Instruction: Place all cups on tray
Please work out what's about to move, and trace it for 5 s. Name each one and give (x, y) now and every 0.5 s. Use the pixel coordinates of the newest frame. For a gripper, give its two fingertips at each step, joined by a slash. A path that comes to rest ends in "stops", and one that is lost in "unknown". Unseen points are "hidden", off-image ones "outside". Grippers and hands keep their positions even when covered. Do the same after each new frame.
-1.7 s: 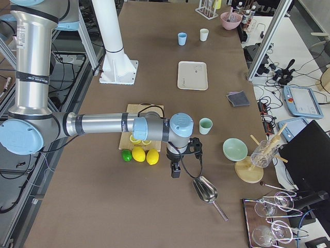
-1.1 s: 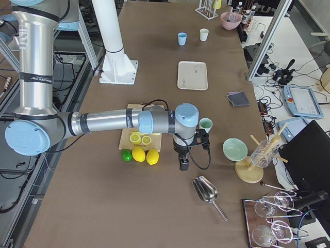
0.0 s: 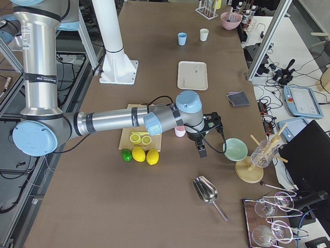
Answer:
white cup: (204, 35) (204, 35) (204, 35) (204, 35) (204, 35) (204, 37) (205, 38) (203, 45) (200, 57) (199, 61) (199, 61)
robot's left gripper: outside/(200, 1) (207, 14)/(205, 18) (210, 22)/(209, 26) (208, 27)/(206, 32) (207, 28)/(205, 32) (205, 32)/(204, 34) (205, 34)/(205, 34) (204, 43)/(203, 43) (199, 56)/(199, 56) (199, 58)/(199, 59) (202, 49)/(202, 53)
robot's right gripper: (198, 139)/(203, 155) (203, 117)/(206, 131) (203, 113)/(205, 127) stops

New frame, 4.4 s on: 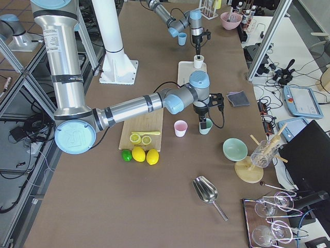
pink cup: (180, 128) (180, 128) (180, 128) (180, 128) (180, 129) (184, 117) (191, 96) (188, 81) (187, 79) stops
robot's left gripper: (199, 58)/(199, 59) (201, 51)/(201, 55) (207, 31)/(206, 34) (209, 20)/(208, 24) (210, 20)/(208, 23) (211, 18)/(209, 21) (211, 13)/(209, 17) (209, 13)/(206, 17) (208, 13)/(206, 17) (208, 13)/(206, 17) (204, 13)/(202, 17)
robot's right gripper: (202, 114)/(204, 128) (202, 114)/(203, 127) (192, 118)/(193, 131) (181, 124)/(183, 137) (181, 131)/(182, 137) (187, 123)/(187, 123) (191, 98)/(191, 98) (188, 80)/(188, 81) (185, 79)/(185, 79) (185, 76)/(184, 80) (193, 69)/(190, 79)

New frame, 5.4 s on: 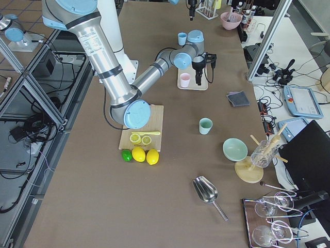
blue cup: (182, 39) (182, 39) (182, 39) (183, 42) (184, 47) (185, 53) (185, 57) (186, 60) (186, 63) stops
robot's left gripper: (193, 17)/(191, 21) (185, 27)/(183, 31) (183, 32)/(181, 35) (182, 36)/(182, 37) (187, 39)/(187, 39) (186, 48)/(186, 48) (186, 58)/(186, 59) (186, 58)/(186, 60) (193, 46)/(192, 50) (200, 34)/(198, 38) (200, 32)/(198, 37)
robot's right gripper: (201, 75)/(200, 86) (209, 93)/(211, 105) (208, 104)/(211, 116) (208, 109)/(211, 121) (209, 126)/(212, 139) (209, 130)/(213, 144) (212, 126)/(216, 139) (213, 124)/(216, 137) (213, 120)/(215, 134) (207, 124)/(209, 136) (204, 128)/(205, 134)

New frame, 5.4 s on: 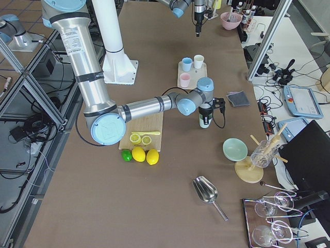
green cup: (205, 120) (203, 98) (200, 78) stops
robot's left gripper: (200, 32)/(198, 37) (200, 29)/(198, 33) (206, 13)/(203, 17) (206, 11)/(203, 16) (206, 11)/(203, 16) (205, 11)/(202, 16) (205, 10)/(202, 14) outside/(203, 3) outside outside outside
robot's right gripper: (206, 123)/(206, 123) (205, 96)/(205, 97) (198, 81)/(198, 81) (196, 78)/(195, 81) (199, 73)/(197, 81) (202, 71)/(200, 81) (205, 83)/(205, 93) (207, 102)/(209, 114) (201, 126)/(204, 142) (180, 150)/(181, 169) (174, 158)/(174, 176)

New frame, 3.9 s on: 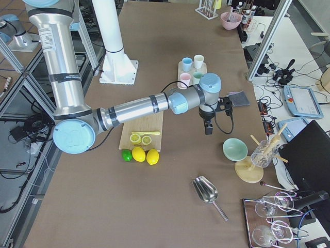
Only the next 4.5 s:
robot's right gripper: (204, 118)/(207, 133) (186, 145)/(188, 163) (174, 157)/(173, 176) (175, 157)/(176, 176) (174, 157)/(175, 176) (174, 157)/(175, 175) stops

